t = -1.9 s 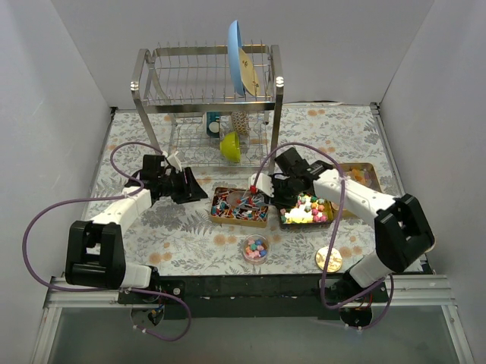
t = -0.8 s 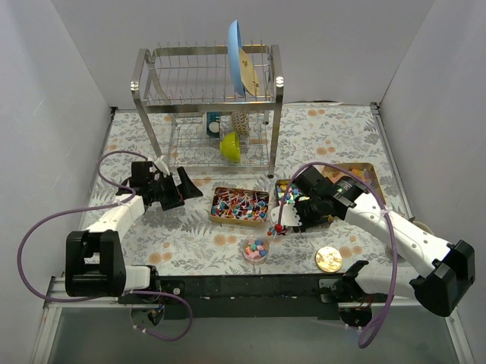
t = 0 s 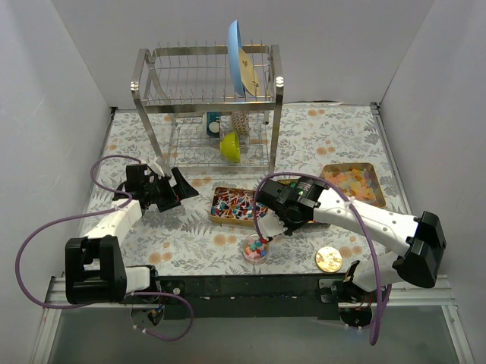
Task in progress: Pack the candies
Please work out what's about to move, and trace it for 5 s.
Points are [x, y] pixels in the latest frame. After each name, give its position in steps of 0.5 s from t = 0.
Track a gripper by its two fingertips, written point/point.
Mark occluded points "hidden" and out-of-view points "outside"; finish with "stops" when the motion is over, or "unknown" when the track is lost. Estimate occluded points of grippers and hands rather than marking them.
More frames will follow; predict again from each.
clear plastic scoop: [279, 225] [276, 227] [282, 206] [262, 193] [262, 190] [255, 193] [247, 200] [252, 202] [271, 208] [277, 219] [278, 220]
robot's left gripper: [180, 202]/[198, 192] [180, 201]/[197, 191] [181, 204]/[198, 193] [191, 207]/[194, 204] [201, 208]/[202, 208] [202, 213]/[203, 213] [201, 212]/[202, 211] [197, 211]/[197, 211] [185, 213]/[195, 204] [179, 211]/[192, 200] [178, 209]/[191, 199]
robot's right gripper: [308, 212]/[303, 205] [310, 208]/[305, 201] [314, 193]/[310, 186] [296, 178]/[292, 171] [291, 175]/[286, 170] [272, 181]/[267, 175] [271, 203]/[269, 196] [276, 209]/[274, 202] [296, 201]/[293, 194] [306, 202]/[301, 196] [305, 203]/[299, 197]

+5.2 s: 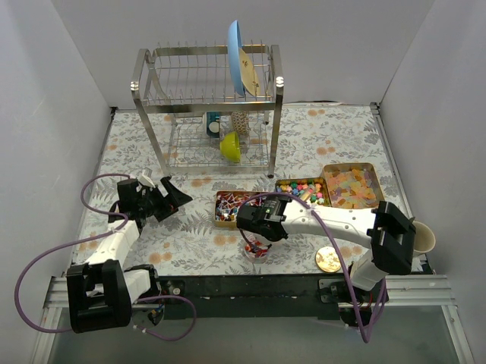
clear plastic scoop: [279, 218] [280, 217] [278, 216] [277, 214] [278, 206] [325, 155] [305, 134] [302, 138] stops
robot's left gripper: [178, 208]/[191, 198] [175, 207]/[188, 196] [172, 207]/[185, 195] [172, 206]/[185, 195] [169, 206]/[181, 194] [171, 208]/[183, 196] [171, 211]/[184, 198] [167, 206]/[182, 193] [165, 204]/[181, 191] [166, 198]/[181, 185] [165, 200]/[180, 187]
robot's right gripper: [305, 202]/[298, 197] [304, 201]/[297, 196] [300, 201]/[293, 196] [298, 199]/[291, 194] [304, 192]/[300, 184] [336, 173]/[340, 167] [311, 143]/[316, 139] [308, 150]/[314, 148] [304, 158]/[316, 152] [312, 165]/[324, 150] [340, 246]/[330, 224]

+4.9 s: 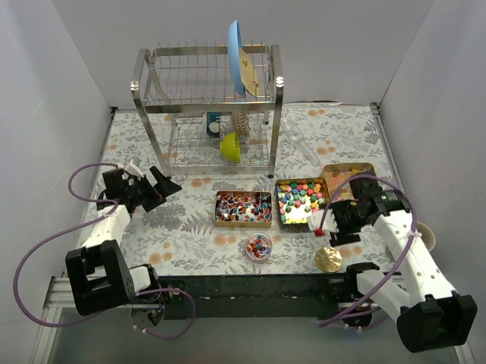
round gold lid: [329, 259] [329, 259] [329, 259] [329, 259] [324, 258] [322, 258] [321, 258] [319, 257] [318, 257] [301, 243] [265, 238]
robot's left gripper: [166, 199]/[181, 187] [158, 199]/[172, 186] [151, 199]/[164, 184] [153, 201]/[165, 186] [154, 204]/[166, 188] [156, 206]/[168, 190] [157, 206]/[168, 190] [157, 206]/[169, 190] [157, 205]/[168, 190] [159, 207]/[170, 191] [175, 203]/[190, 195]
robot's right gripper: [337, 238]/[330, 216] [341, 257]/[327, 235] [338, 259]/[323, 237] [336, 259]/[321, 238] [327, 254]/[310, 237] [330, 255]/[309, 236] [333, 262]/[311, 244] [331, 261]/[309, 244] [329, 262]/[308, 245] [317, 246]/[299, 227] [278, 246]/[261, 226]

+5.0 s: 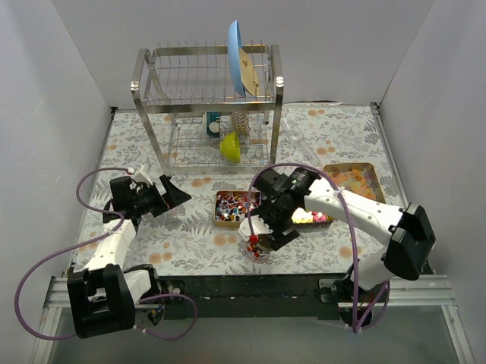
round gold lid: [265, 238] [259, 243] [259, 247] [258, 249] [258, 249] [258, 248] [261, 245] stops
robot's left gripper: [175, 204]/[190, 195] [174, 199]/[189, 191] [175, 199]/[191, 192] [181, 199]/[196, 194] [219, 212]/[225, 233] [238, 238]/[238, 266] [248, 239]/[255, 264] [260, 237]/[266, 261] stops
robot's right gripper: [279, 244]/[262, 225] [270, 250]/[256, 231] [268, 256]/[253, 236] [272, 257]/[257, 234] [286, 205]/[289, 179] [284, 176]/[297, 152] [287, 173]/[302, 150] [284, 227]/[279, 202] [276, 255]/[262, 232] [270, 252]/[257, 228] [274, 253]/[261, 230]

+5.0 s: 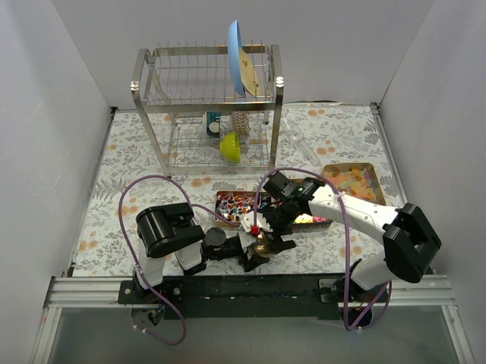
robot's right gripper: [274, 253]/[261, 230] [292, 262]/[280, 238] [282, 245]/[275, 220] [273, 253]/[262, 230] [277, 258]/[266, 234] [272, 249]/[264, 225] [272, 254]/[261, 230] [288, 260]/[277, 236] [280, 248]/[272, 225] [273, 251]/[263, 229] [283, 254]/[272, 232]

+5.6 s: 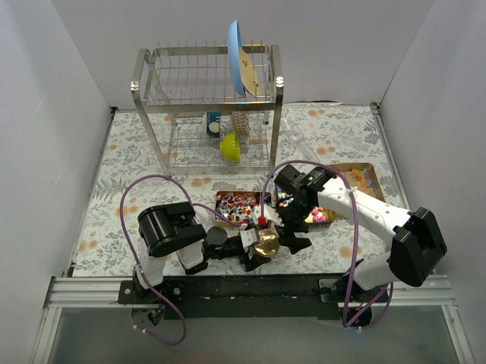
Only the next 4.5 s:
robot's left gripper: [263, 237]/[269, 260] [263, 237]/[269, 260] [263, 237]/[269, 260] [263, 237]/[269, 259] [263, 237]/[269, 259] [263, 237]/[269, 259] [263, 237]/[269, 259] [253, 236]/[261, 262] [243, 219]/[255, 246] [168, 177]/[196, 180]
robot's right gripper: [291, 253]/[280, 232] [275, 249]/[265, 227] [282, 254]/[270, 231] [297, 263]/[286, 240] [281, 248]/[269, 225] [278, 249]/[264, 228] [286, 259]/[272, 236] [287, 257]/[276, 233] [290, 220]/[298, 197] [324, 198]/[348, 185]

